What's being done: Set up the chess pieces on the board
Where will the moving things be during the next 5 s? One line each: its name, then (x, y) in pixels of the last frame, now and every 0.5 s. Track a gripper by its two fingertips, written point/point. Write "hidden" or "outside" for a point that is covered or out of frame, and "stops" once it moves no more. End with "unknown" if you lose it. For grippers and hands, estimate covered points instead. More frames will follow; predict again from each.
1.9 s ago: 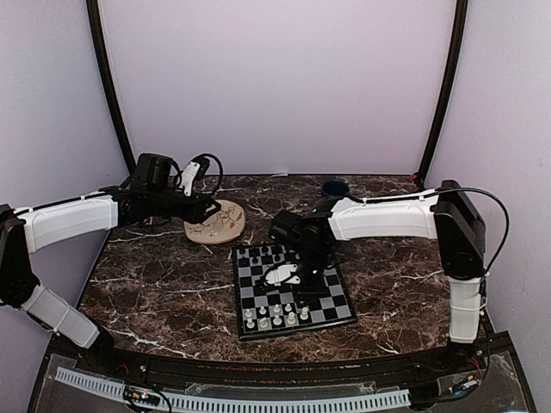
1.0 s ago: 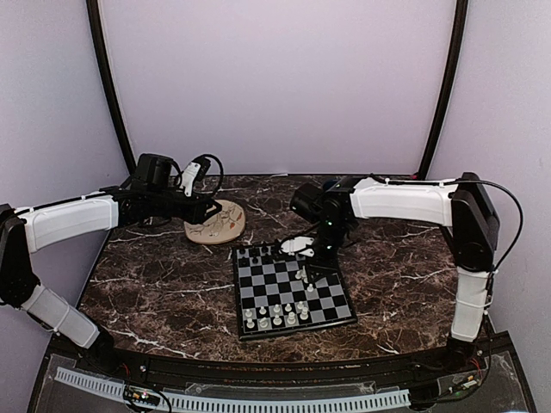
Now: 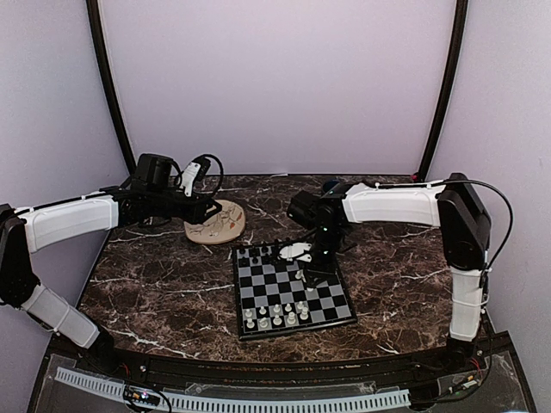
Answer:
white pawn: (310, 286) (309, 286) (312, 298) (314, 303) stops
robot's right gripper: (310, 287)/(310, 280) (307, 292)/(307, 289) (310, 298)/(310, 296) (312, 304)/(311, 302) (313, 305)/(312, 301) (314, 307)/(313, 300) (312, 277)/(312, 269) (312, 274)/(313, 267) (309, 276)/(310, 269) (305, 279)/(306, 275) (304, 279)/(304, 278)

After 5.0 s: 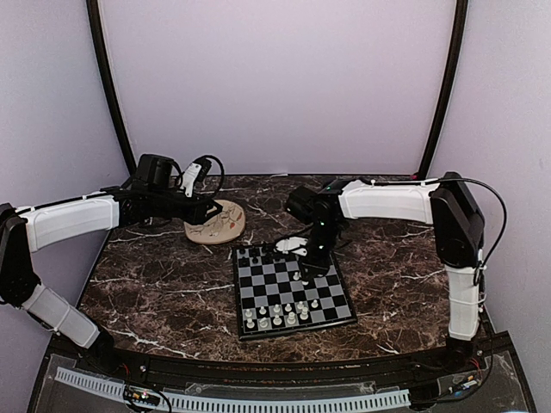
white pawn: (305, 280) (324, 283) (327, 292) (327, 297) (326, 301) stops
white bishop: hidden (319, 271) (319, 271) hidden hidden (319, 271) (319, 271) (319, 270) (328, 269) (339, 278) (335, 300)
robot's right gripper: (305, 280)/(305, 278) (324, 283)/(324, 281) (329, 292)/(329, 290) (326, 299)/(325, 297) (326, 301)/(325, 294) (324, 272)/(325, 263) (322, 272)/(324, 263) (319, 269)/(320, 266) (326, 270)/(327, 268) (343, 268)/(344, 266) (332, 304)/(331, 302)

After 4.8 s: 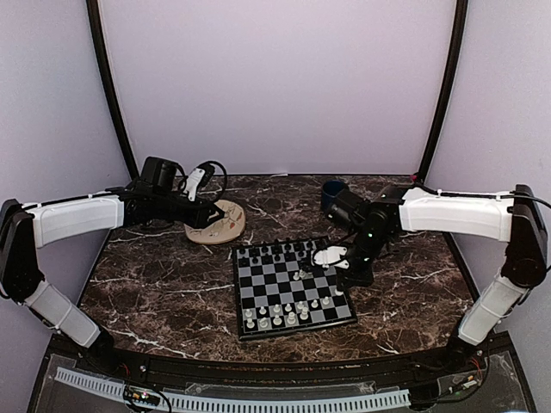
white bishop: (339, 290) (329, 313) (320, 313) stops
white rook: (310, 269) (310, 269) hidden hidden hidden (310, 269) (310, 269) (310, 269) (310, 269) (310, 269) (326, 272)
robot's right gripper: (339, 289)/(339, 286) (328, 314)/(328, 311) (319, 312)/(318, 309) (317, 313)/(317, 310) (318, 316)/(316, 308) (318, 283)/(318, 274) (318, 273)/(320, 261) (314, 272)/(316, 263) (309, 268)/(310, 263) (310, 268)/(310, 265) (325, 263)/(325, 260)

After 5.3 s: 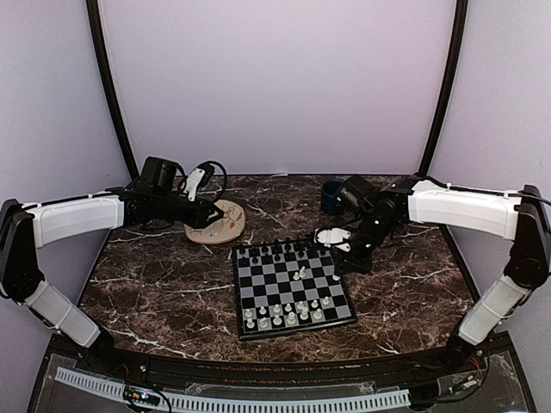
white rook: (336, 274) (342, 300) (345, 308) stops
robot's right gripper: (337, 273)/(337, 270) (342, 299)/(342, 297) (345, 308)/(344, 305) (342, 310)/(341, 305) (344, 313)/(343, 307) (344, 312)/(343, 303) (340, 303)/(338, 292) (329, 271)/(331, 262) (309, 267)/(312, 258) (301, 269)/(303, 260) (301, 270)/(303, 262)

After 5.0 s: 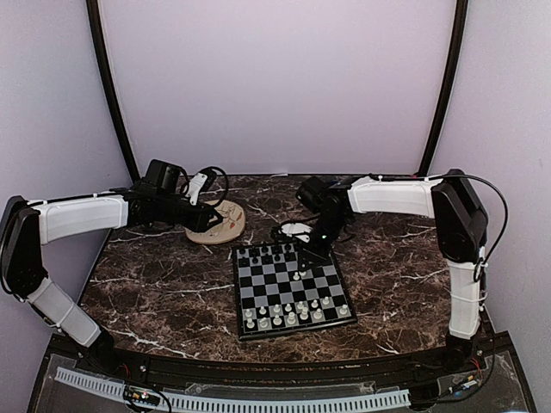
white knight: (302, 272) (302, 272) (303, 266) (308, 264) (325, 262) (336, 280) (330, 303) (332, 312) stops
robot's right gripper: (301, 270)/(303, 262) (300, 270)/(303, 261) (301, 272)/(303, 264) (306, 270)/(307, 266) (319, 267)/(320, 262) (332, 277)/(333, 272) (328, 304)/(327, 299) (333, 317)/(332, 311) (330, 317)/(329, 309) (331, 319)/(330, 308) (320, 284)/(320, 273)

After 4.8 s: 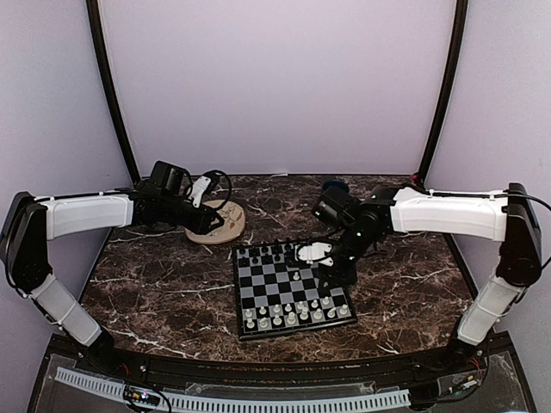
white pawn: (296, 275) (296, 275) (296, 275) (296, 275) (322, 271) (340, 281) (341, 294) (339, 300) stops
robot's left gripper: (215, 218)/(223, 222) (216, 219)/(224, 223) (216, 218)/(224, 222) (216, 218)/(224, 222) (216, 218)/(224, 222) (216, 218)/(224, 222) (216, 218)/(224, 222) (216, 218)/(224, 222) (216, 218)/(224, 222) (211, 216)/(223, 222) (191, 183)/(218, 191)
robot's right gripper: (321, 290)/(321, 279) (304, 278)/(306, 267) (297, 279)/(299, 269) (296, 276)/(297, 273) (323, 271)/(323, 269) (339, 280)/(340, 278) (340, 299)/(340, 296) (340, 301)/(340, 297) (339, 299)/(340, 291) (358, 243)/(363, 232) (392, 189)/(419, 178)

